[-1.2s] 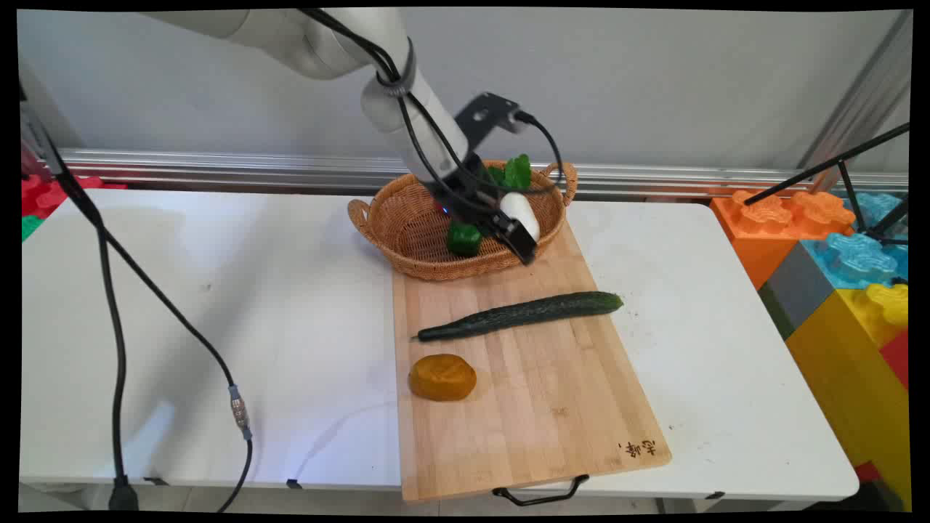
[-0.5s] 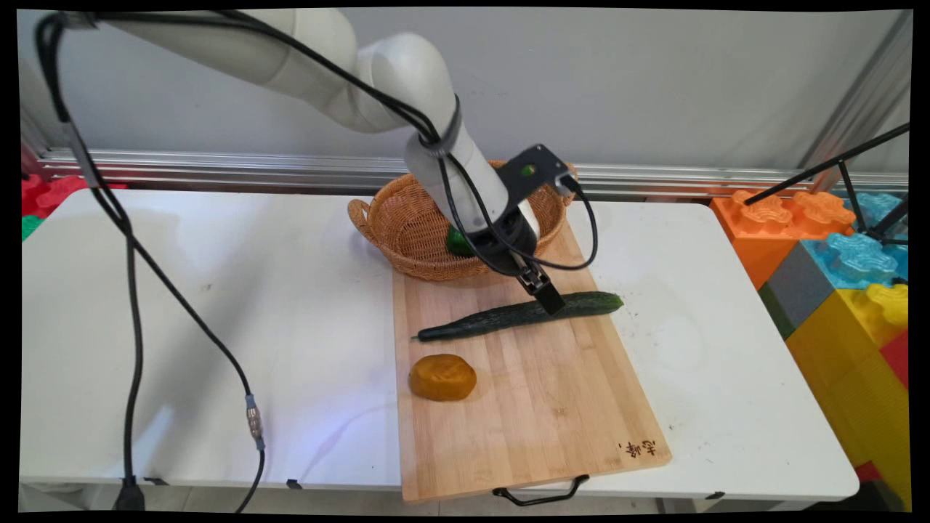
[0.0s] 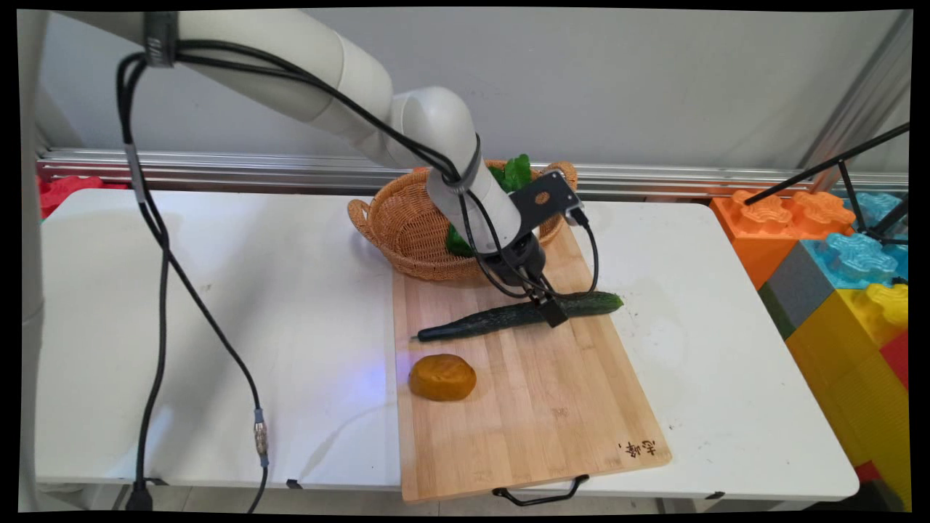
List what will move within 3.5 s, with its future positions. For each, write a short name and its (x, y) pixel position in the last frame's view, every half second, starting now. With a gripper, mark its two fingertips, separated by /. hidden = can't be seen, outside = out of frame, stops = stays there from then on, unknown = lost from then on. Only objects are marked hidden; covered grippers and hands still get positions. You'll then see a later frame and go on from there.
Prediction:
long green cucumber: (522, 312) (522, 311) (524, 305) (530, 236) (536, 158) (515, 155) (498, 176) (491, 195)
robot gripper: (558, 324)/(548, 298) (549, 320)/(541, 301) (549, 309)/(543, 292) (553, 243)/(547, 225) (557, 169)/(551, 150) (532, 168)/(532, 152) (509, 184)/(514, 167) (501, 193)/(507, 173)

